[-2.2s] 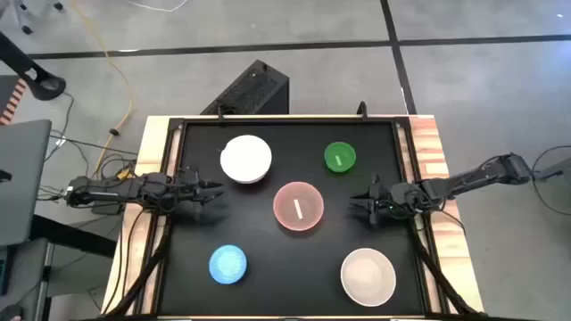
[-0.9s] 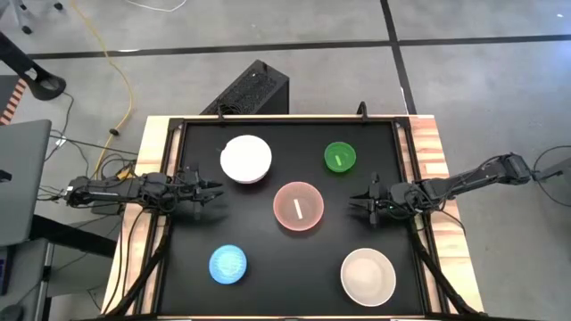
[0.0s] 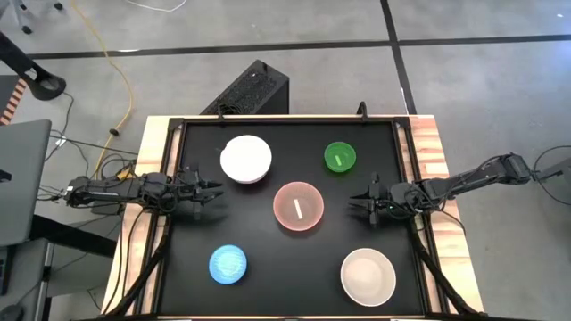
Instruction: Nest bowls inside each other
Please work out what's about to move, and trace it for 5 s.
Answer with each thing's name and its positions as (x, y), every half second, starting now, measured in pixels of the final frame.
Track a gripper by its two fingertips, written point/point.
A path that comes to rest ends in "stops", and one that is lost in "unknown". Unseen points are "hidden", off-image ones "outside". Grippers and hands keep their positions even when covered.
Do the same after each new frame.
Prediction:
translucent pink bowl: (298, 206) (298, 206) (298, 206) (298, 206) (298, 206) (298, 206) (298, 206) (285, 191) (267, 171) (248, 151) (243, 149)
left gripper: (223, 185)/(223, 193) (224, 183)/(224, 190) (221, 176)/(222, 184) (219, 175)/(219, 184) (221, 179)/(221, 188) (223, 181)/(224, 189) (226, 182)/(226, 191) (223, 177)/(224, 186) (217, 169)/(219, 177) (212, 162)/(215, 169) (211, 161)/(215, 168)
right gripper: (349, 197)/(349, 204) (348, 192)/(348, 199) (344, 183)/(344, 189) (332, 183)/(332, 188) (307, 192)/(308, 199) (299, 184)/(298, 196) (302, 185)/(299, 196) (294, 174)/(291, 183) (282, 159)/(279, 165) (270, 143)/(267, 147) (265, 143)/(263, 146)

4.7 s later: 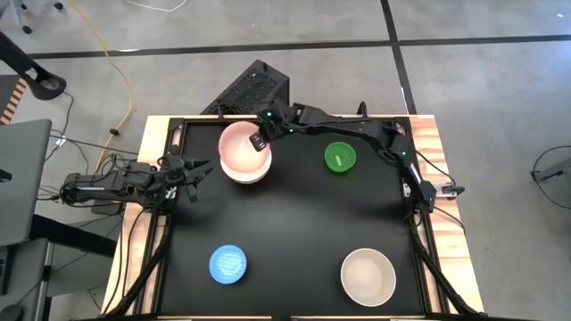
left gripper: (211, 160)/(214, 167) (211, 161)/(215, 169) (211, 162)/(215, 170) (212, 163)/(215, 171) (212, 163)/(215, 171) (212, 164)/(215, 172) (213, 165)/(215, 174) (214, 169)/(216, 177) stops
right gripper: (267, 141)/(264, 144) (264, 145)/(261, 148) (266, 144)/(260, 150) (264, 140)/(258, 146) (262, 142)/(255, 149) (260, 146)/(254, 153) (263, 151)/(256, 159) (288, 196)/(283, 205) (323, 261)/(323, 271) (370, 261)/(373, 271) (368, 254)/(374, 264)

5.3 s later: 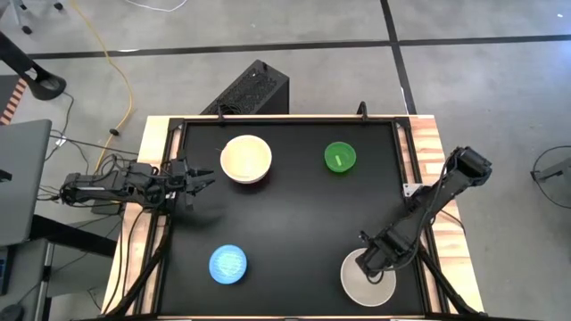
beige bowl: (368, 277) (365, 276) (334, 249) (278, 196) (243, 170) (244, 159) (244, 149) (244, 154) stops
right gripper: (368, 251)/(375, 260) (367, 252)/(370, 256) (342, 231)/(344, 235) (297, 183)/(296, 187) (266, 159)/(263, 163) (266, 150)/(263, 154) (266, 142)/(263, 146) (266, 147)/(262, 151) (269, 149)/(262, 155) (274, 153)/(267, 160) (286, 177)/(279, 184)

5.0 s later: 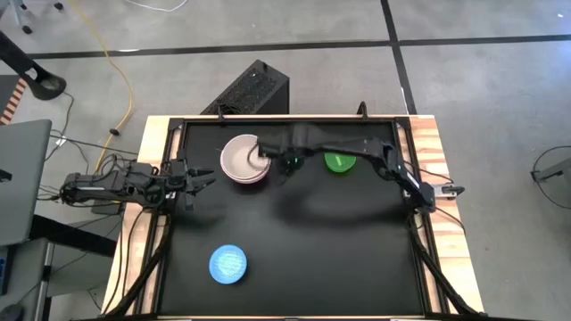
small blue bowl: (227, 264) (227, 264) (227, 264) (227, 264) (230, 265) (234, 238) (238, 192) (242, 155) (244, 156) (246, 156) (248, 159)
right gripper: (286, 177)/(279, 184) (249, 259)/(248, 267) (242, 255)/(240, 264) (243, 263)/(238, 267) (246, 266)/(242, 268) (250, 238)/(247, 241) (254, 193)/(251, 195) (257, 156)/(254, 159) stops

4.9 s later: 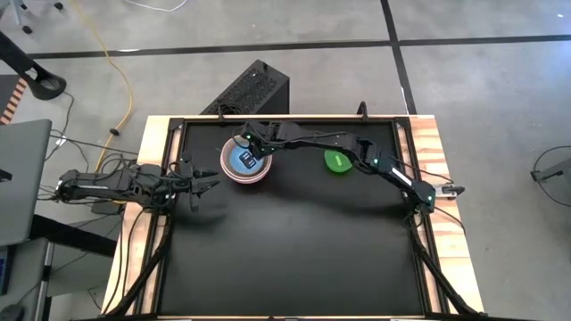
right gripper: (258, 158)/(254, 161) (252, 151)/(246, 157) (243, 152)/(238, 160) (236, 160)/(232, 169) (236, 165)/(232, 173) (237, 165)/(234, 173) (244, 154)/(239, 162) (250, 146)/(244, 153) (255, 148)/(248, 156) (307, 148)/(300, 156) (340, 147)/(333, 155)

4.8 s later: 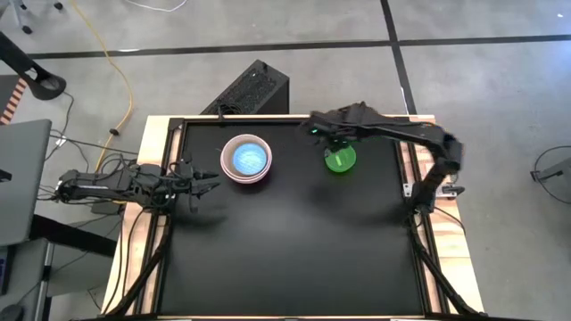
small green bowl: (340, 157) (340, 157) (340, 157) (339, 158) (309, 155) (269, 152) (244, 154) (246, 156) stops
right gripper: (338, 146)/(331, 154) (343, 149)/(337, 156) (348, 152)/(343, 157) (350, 155)/(347, 158) (323, 154)/(321, 157) (285, 153)/(282, 156) (259, 154)/(256, 157) (260, 155)/(257, 158) (263, 155)/(258, 161) (267, 160)/(261, 167) (279, 179)/(273, 186)

